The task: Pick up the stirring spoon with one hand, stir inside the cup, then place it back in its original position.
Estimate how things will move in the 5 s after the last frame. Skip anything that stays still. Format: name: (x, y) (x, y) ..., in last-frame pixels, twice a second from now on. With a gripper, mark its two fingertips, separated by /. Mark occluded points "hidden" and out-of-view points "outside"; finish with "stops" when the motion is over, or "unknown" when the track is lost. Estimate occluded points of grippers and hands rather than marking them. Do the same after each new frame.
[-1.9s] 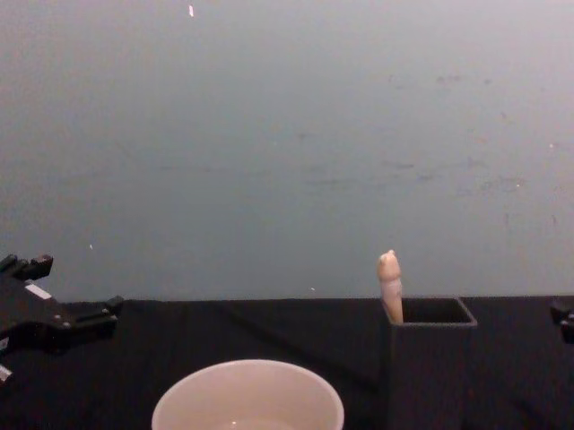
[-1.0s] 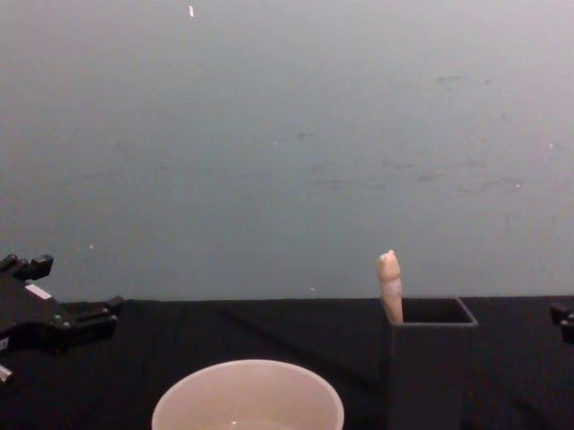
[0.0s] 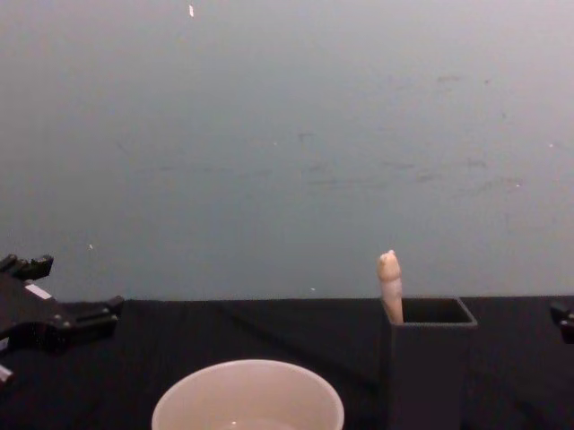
wooden-handled spoon: (400, 346) (400, 346) (400, 346) (400, 346) (400, 346) (400, 346) (400, 346) (400, 346) (399, 345) (399, 345) (407, 326)
robot's right gripper: (560, 311)/outside (559, 306)/outside (534, 285)/outside (483, 285)/(541, 256) (407, 295)/(465, 267) (371, 296)/(431, 272) (354, 297)/(415, 273) (356, 296)/(414, 273) (368, 290)/(402, 277) (382, 286)/(394, 281) (390, 271)/(403, 266)

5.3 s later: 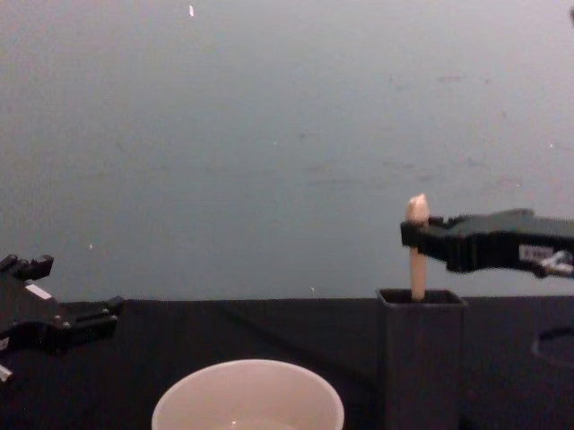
wooden-handled spoon: (418, 299) (416, 241) (414, 182) (339, 206) (278, 282) (262, 332) (264, 358) (283, 362) (292, 371) (268, 388) (246, 381)
robot's right gripper: (409, 233)/(422, 228) (430, 148)/(443, 146) (418, 109)/(431, 107) (344, 125)/(359, 124) (280, 201)/(295, 197) (259, 266)/(274, 259) (261, 294)/(276, 287) (285, 291)/(299, 283) (303, 302)/(317, 293) (267, 325)/(282, 314) (243, 314)/(258, 305)

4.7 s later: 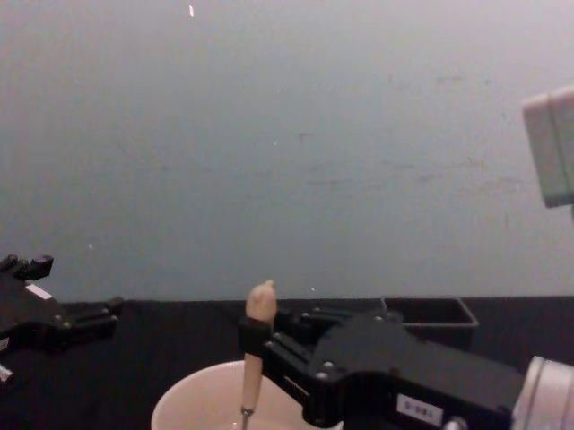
wooden-handled spoon: (250, 394) (252, 374) (283, 367) (289, 376) (256, 387) (238, 371) (264, 355) (284, 361) (259, 372) (238, 376) (237, 354)
robot's right gripper: (251, 327)/(267, 317) (249, 306)/(264, 297) (285, 300)/(300, 293) (296, 307)/(311, 299) (258, 320)/(274, 311) (235, 304)/(251, 296) (262, 288)/(277, 281) (293, 295)/(307, 288) (271, 312)/(286, 303) (234, 310)/(250, 301) (233, 289)/(249, 281)

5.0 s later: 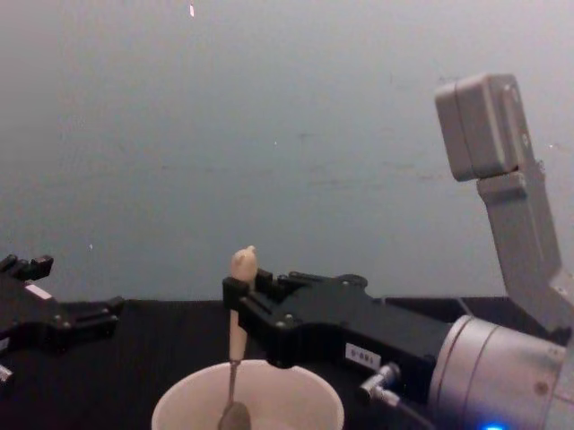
wooden-handled spoon: (237, 354) (265, 352) (270, 329) (299, 212) (388, 153) (432, 183) (433, 240) (434, 297) (434, 333) (433, 337) (415, 344)
robot's right gripper: (233, 289)/(249, 281) (263, 287)/(278, 279) (272, 261)/(287, 255) (310, 142)/(325, 140) (401, 79)/(417, 78) (444, 111)/(459, 109) (446, 148)/(461, 145) (435, 227)/(450, 221) (428, 274)/(442, 268) (427, 274)/(442, 268) (412, 277)/(450, 262)

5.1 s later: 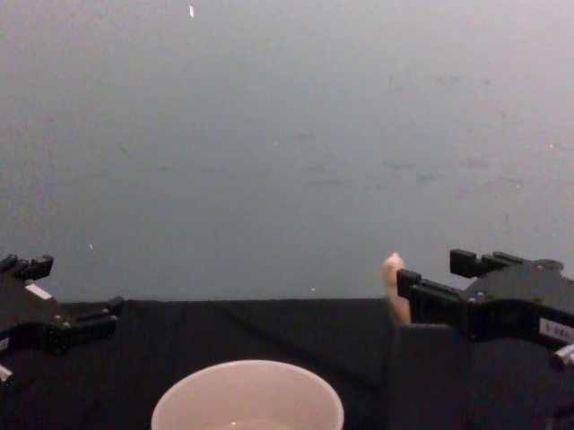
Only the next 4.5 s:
robot's right gripper: (407, 279)/(454, 260) (396, 285)/(467, 256) (434, 176)/(509, 163) (491, 261)/(565, 241) (488, 307)/(560, 283) stops

